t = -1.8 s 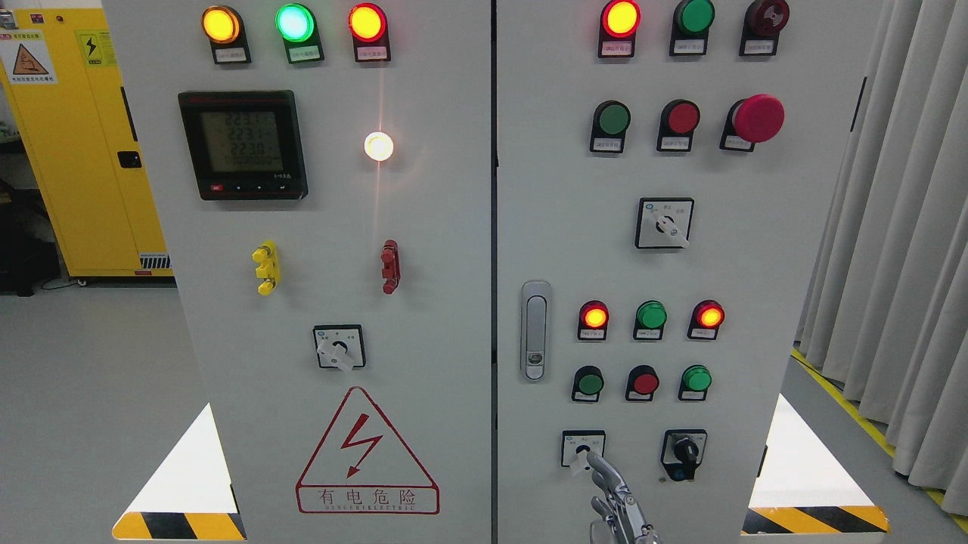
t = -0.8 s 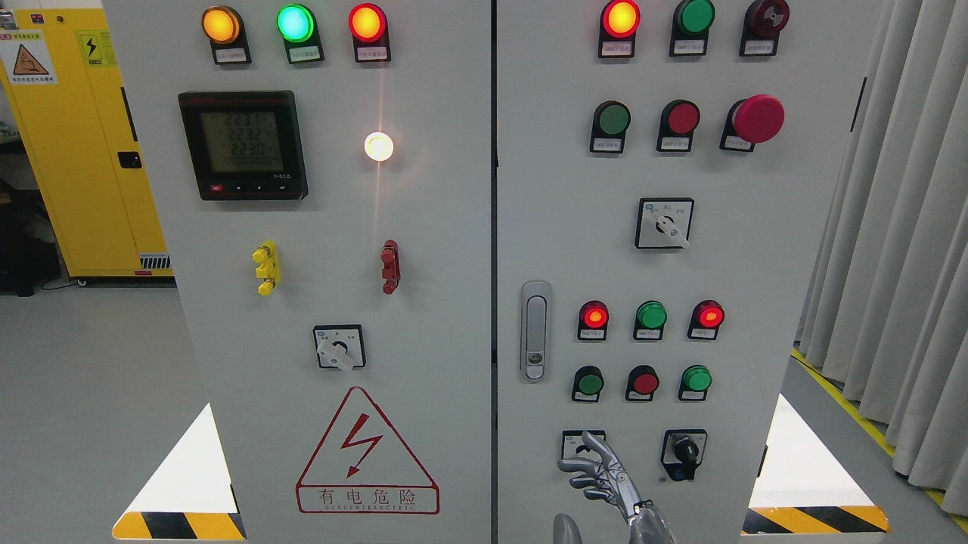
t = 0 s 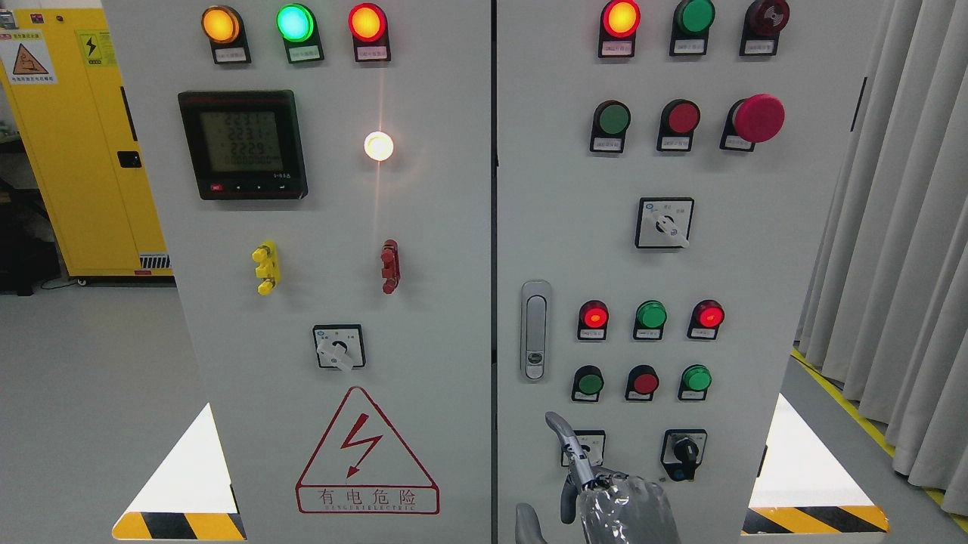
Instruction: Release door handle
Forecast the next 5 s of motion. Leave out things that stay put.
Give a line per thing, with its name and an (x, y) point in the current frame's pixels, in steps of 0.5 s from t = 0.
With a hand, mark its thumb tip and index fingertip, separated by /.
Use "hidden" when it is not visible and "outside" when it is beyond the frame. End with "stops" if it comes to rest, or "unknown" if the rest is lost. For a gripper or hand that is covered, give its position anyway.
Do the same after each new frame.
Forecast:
gray robot hand: (523, 506)/(549, 416) (512, 462)/(538, 376) (505, 442)/(532, 360) (510, 427)/(532, 351) (510, 430)/(532, 353) (510, 433)/(533, 356) (509, 439)/(534, 360) (507, 443)/(532, 363) stops

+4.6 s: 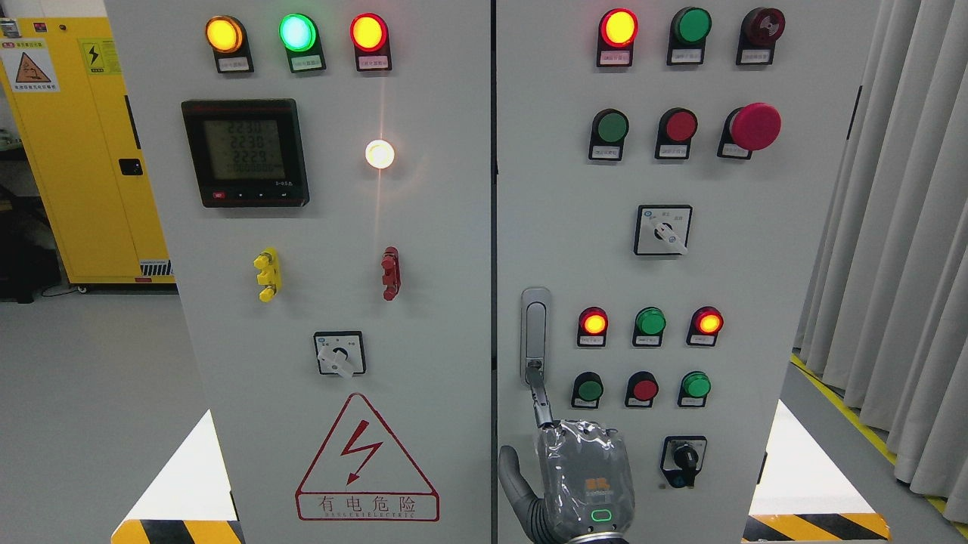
gray robot hand: (507, 447)/(532, 363) (507, 451)/(532, 368) (508, 455)/(532, 374) (510, 454)/(533, 378) (514, 447)/(534, 382) (526, 448)/(537, 418) (513, 449)/(539, 458) (497, 436)/(545, 463) (501, 414)/(553, 444) (509, 390)/(561, 421) (516, 369)/(568, 401)

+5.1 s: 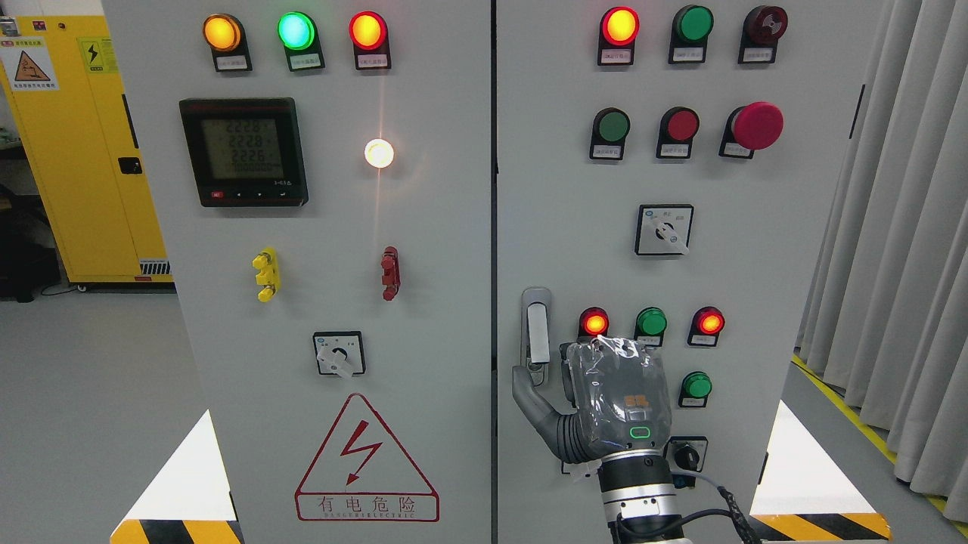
gray robot hand: (517, 367)/(569, 399) (521, 362)/(572, 395) (523, 359)/(573, 391) (523, 356)/(572, 388) (528, 353)/(574, 388) (531, 352)/(576, 390) (533, 351)/(577, 390) (538, 350)/(579, 391) (543, 349)/(580, 393) (548, 347)/(584, 391) (551, 345)/(588, 388)

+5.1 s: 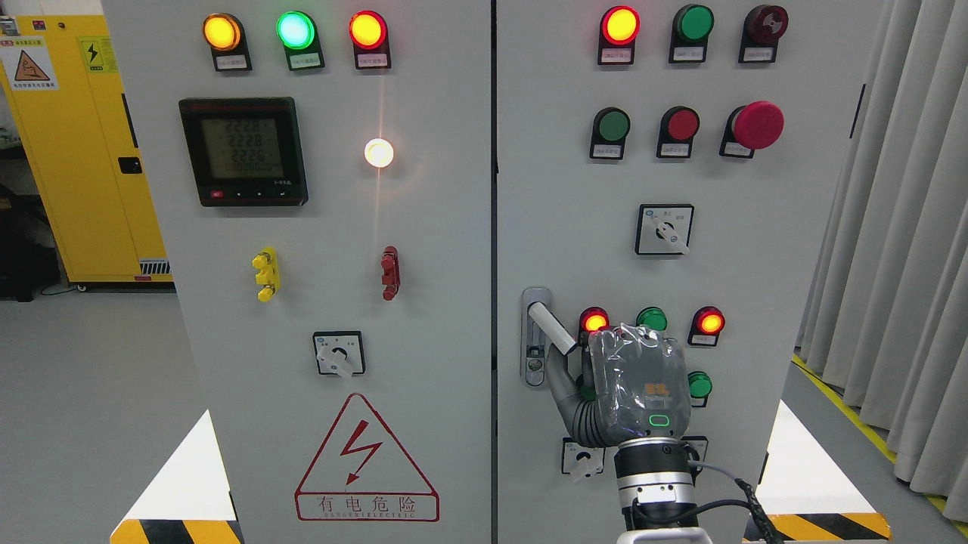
gray robot hand: (552, 345)/(588, 387) (557, 343)/(591, 384) (560, 340)/(594, 381) (560, 337)/(597, 379) (562, 335)/(599, 377) (565, 333)/(602, 374) (568, 332)/(604, 373) (569, 336)/(606, 376) (578, 353)/(617, 396) (603, 386)/(640, 428) (647, 417)/(671, 424)

